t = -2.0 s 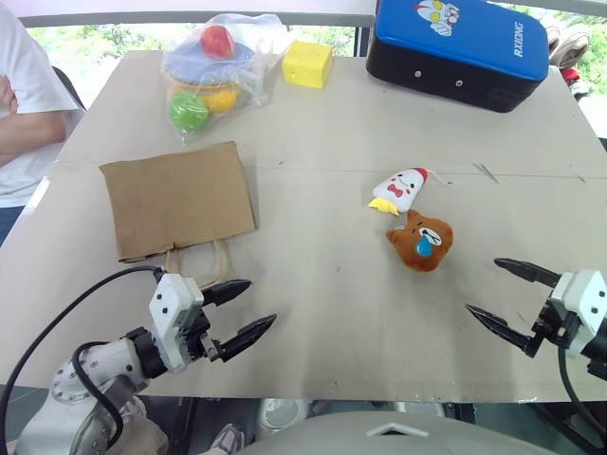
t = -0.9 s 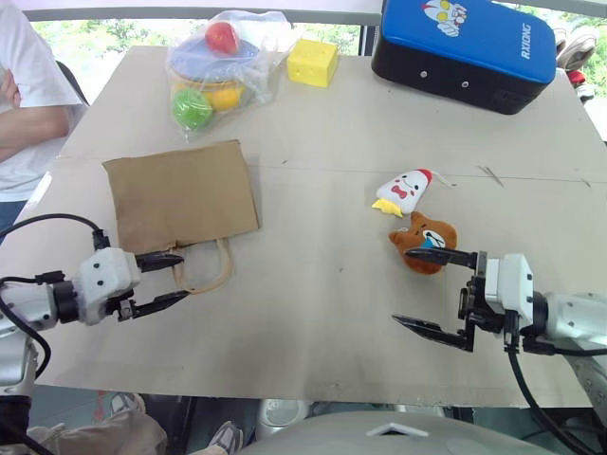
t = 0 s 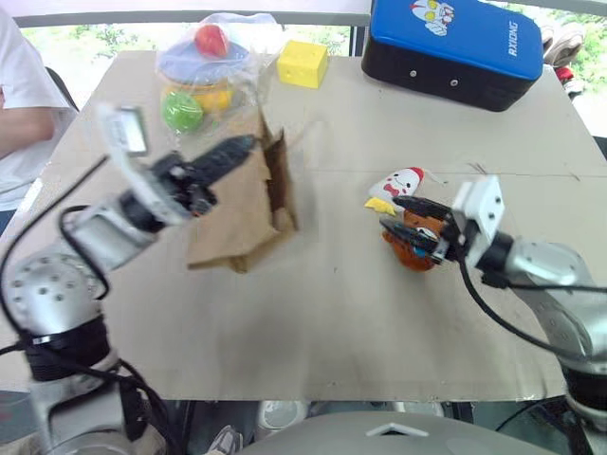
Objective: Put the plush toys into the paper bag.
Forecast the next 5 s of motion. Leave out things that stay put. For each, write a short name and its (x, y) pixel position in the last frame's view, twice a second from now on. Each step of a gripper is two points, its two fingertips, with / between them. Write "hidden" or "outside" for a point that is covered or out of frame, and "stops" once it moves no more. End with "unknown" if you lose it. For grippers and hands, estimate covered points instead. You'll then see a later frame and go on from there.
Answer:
brown paper bag: (242, 197) (265, 222) (261, 227) (252, 229) (250, 221) (250, 205) (251, 196) (256, 194) (259, 194) (259, 194) (252, 196)
brown bear plush: (420, 242) (420, 242) (420, 242) (420, 242) (420, 242) (420, 242) (420, 242) (417, 243) (426, 226) (322, 201) (306, 207)
left gripper: (252, 138)/(255, 142) (298, 184)/(301, 187) (296, 191)/(299, 194) (293, 181)/(296, 184) (279, 154)/(282, 157) (257, 140)/(260, 143) (246, 134)/(249, 136) (256, 133)/(259, 136) (261, 135)/(264, 137) (271, 124)/(274, 127) (270, 126)/(273, 129)
right gripper: (393, 199)/(379, 221) (340, 202)/(339, 209) (295, 227)/(294, 233) (260, 248)/(258, 256) (262, 243)/(259, 259) (277, 214)/(271, 230) (320, 188)/(304, 220) (424, 230)/(409, 253) (426, 220)/(418, 227) (323, 196)/(318, 204) (323, 194)/(314, 211)

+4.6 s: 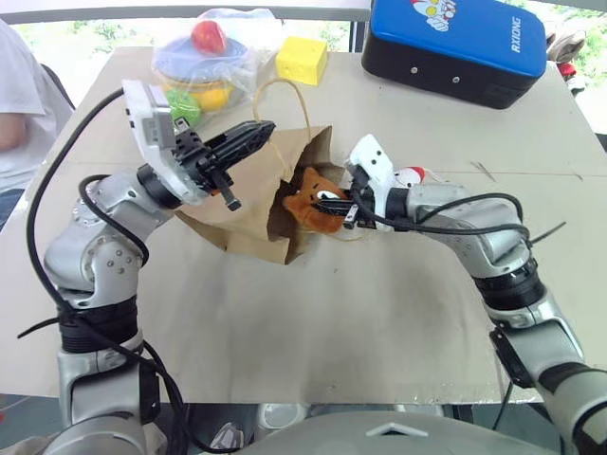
brown paper bag: (259, 194) (251, 197) (243, 199) (245, 201) (260, 203) (257, 204) (260, 203) (256, 204) (268, 202) stops
brown bear plush: (316, 201) (303, 209) (291, 216) (289, 218) hidden hidden hidden hidden hidden hidden hidden
white and red rocket plush: (398, 191) (398, 191) (398, 191) (398, 191) (398, 191) (398, 190) (396, 190) (325, 189) (313, 210) (314, 218) (306, 223)
left gripper: (272, 122)/(275, 125) (270, 127)/(273, 130) (268, 132)/(271, 135) (277, 136)/(280, 139) (296, 143)/(299, 146) (285, 139)/(288, 142) (287, 136)/(290, 138) (293, 128)/(296, 131) (295, 135)/(297, 138) (288, 146)/(291, 148) (285, 151)/(288, 154)
right gripper: (318, 198)/(311, 205) (325, 193)/(315, 213) (332, 189)/(319, 220) (298, 215)/(296, 220) (288, 205)/(283, 215) (377, 163)/(362, 184) (394, 185)/(388, 192) (331, 184)/(324, 197) (321, 192)/(313, 216) (336, 180)/(325, 215) (376, 210)/(360, 234)

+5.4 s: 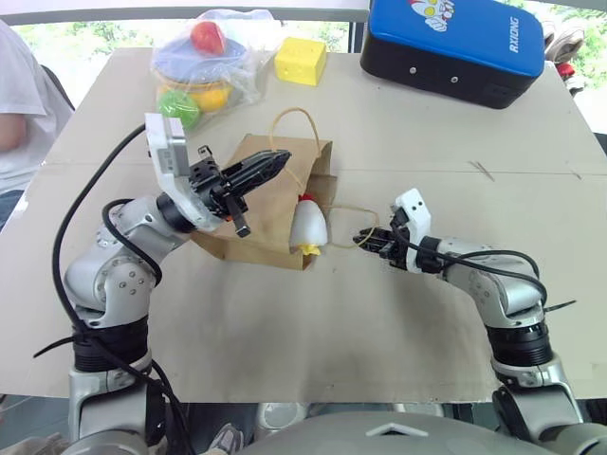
brown paper bag: (267, 202) (267, 202) (269, 201) (315, 180) (326, 186) (337, 192) (343, 196) (353, 186) (357, 183) (341, 190) (327, 187)
white and red rocket plush: (307, 224) (309, 224) (311, 224) (303, 203) (311, 202) (319, 202) (322, 199) (329, 185) hidden hidden hidden
left gripper: (288, 152)/(291, 155) (286, 152)/(289, 155) (288, 149)/(291, 152) (220, 84)/(224, 88) (243, 125)/(247, 140) (266, 166)/(271, 191) (289, 209)/(294, 246) (302, 191)/(322, 227) (313, 180)/(333, 194) (301, 178)/(306, 183) (265, 202)/(278, 217)
right gripper: (359, 232)/(353, 239) (374, 246)/(361, 259) (354, 236)/(348, 240) (358, 151)/(356, 157) (360, 185)/(358, 192) (362, 219)/(360, 226) (345, 237)/(344, 244) (314, 227)/(313, 233) (322, 226)/(321, 231) (405, 218)/(387, 275) (452, 222)/(430, 275)

